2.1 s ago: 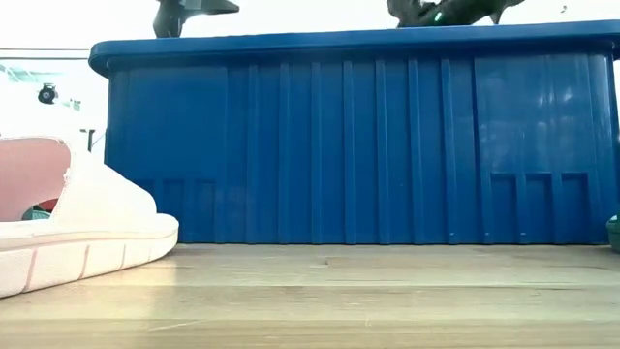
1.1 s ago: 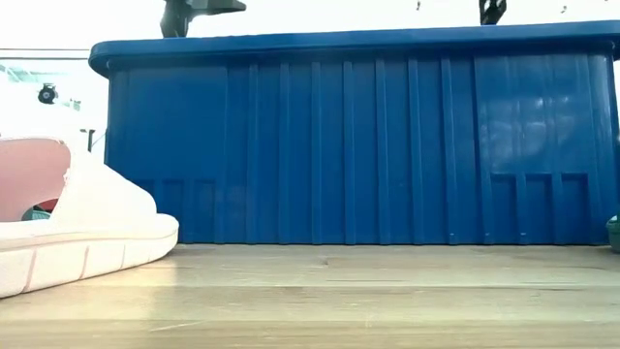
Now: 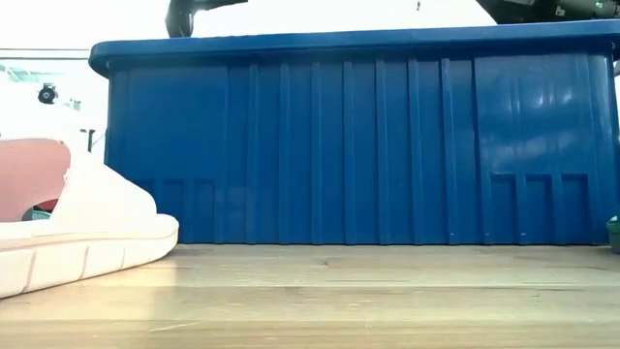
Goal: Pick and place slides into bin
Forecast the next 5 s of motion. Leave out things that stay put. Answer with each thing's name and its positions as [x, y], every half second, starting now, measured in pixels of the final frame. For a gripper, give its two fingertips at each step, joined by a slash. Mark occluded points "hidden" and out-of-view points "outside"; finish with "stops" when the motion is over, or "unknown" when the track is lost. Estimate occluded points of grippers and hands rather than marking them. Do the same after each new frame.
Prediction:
pink slide sandal: [66, 217] [66, 217] [66, 217] [66, 217] [66, 217] [66, 217] [67, 219] [68, 221] [63, 210] [71, 119] hidden
left gripper: outside outside outside outside [116, 40]/[86, 54] [75, 130]/[25, 126] [59, 178]/[18, 182] [60, 188]/[39, 206] [57, 176]/[45, 190] outside outside

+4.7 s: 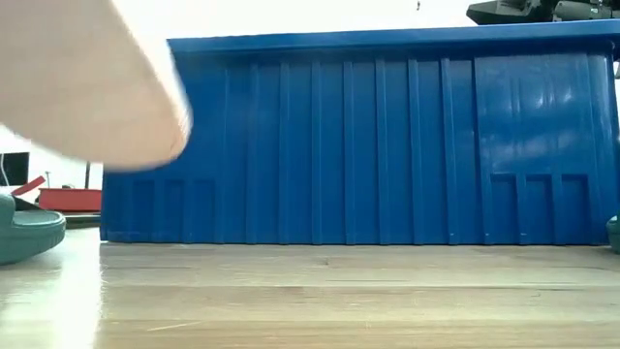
pink slide sandal: [77, 63] hidden hidden hidden [294, 21] hidden hidden hidden hidden hidden hidden
left gripper: outside outside outside outside [279, 19]/[295, 19] [288, 61]/[304, 61] [304, 100]/[320, 100] [318, 131]/[333, 131] [325, 163]/[340, 163] [322, 177]/[338, 177] [319, 186]/[335, 186]

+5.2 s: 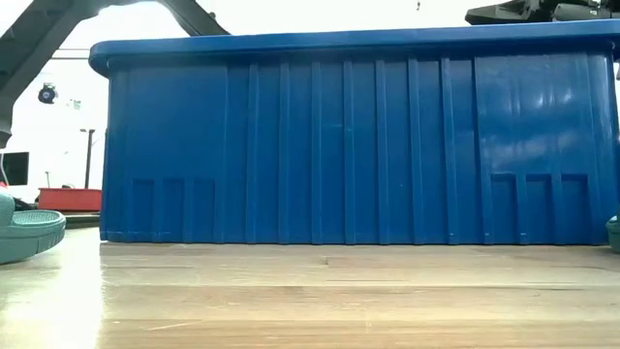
left gripper: [318, 188]/[333, 188] [316, 190]/[333, 190] [310, 191]/[336, 191] [306, 191]/[338, 191] [302, 190]/[340, 190] [302, 179]/[342, 179] [306, 154]/[346, 154] [310, 129]/[349, 129] [312, 114]/[351, 114] outside outside

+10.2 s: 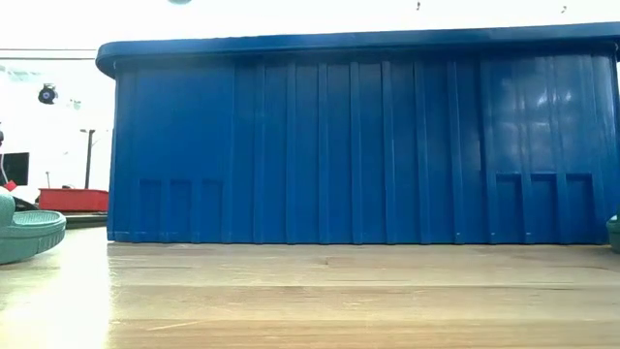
green slide sandal: [616, 234] [616, 233] [615, 232] [611, 227] [604, 219] [604, 219] [604, 219] [604, 217] [594, 181] [530, 99] [405, 18]

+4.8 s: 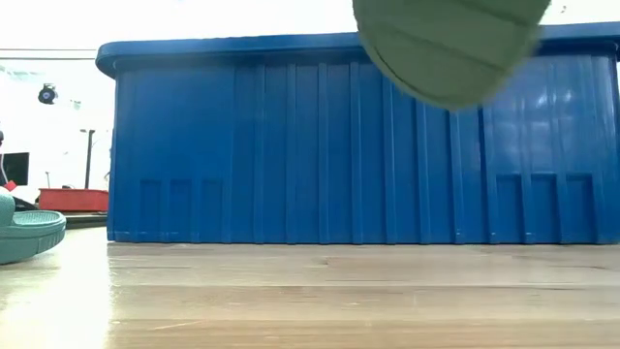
green slide sandal: [451, 29] [334, 1] hidden hidden [275, 27] hidden hidden hidden hidden hidden hidden
blue plastic bin: [364, 139] [364, 139] [364, 139] [364, 139] [364, 139] [361, 138] [357, 138] [346, 137] [338, 137] stops
right gripper: outside outside outside outside [271, 36]/[287, 36] [242, 93]/[258, 93] [218, 141]/[234, 141] [215, 156]/[231, 156] [213, 169]/[229, 169] [213, 177]/[229, 177] [211, 178]/[231, 178]

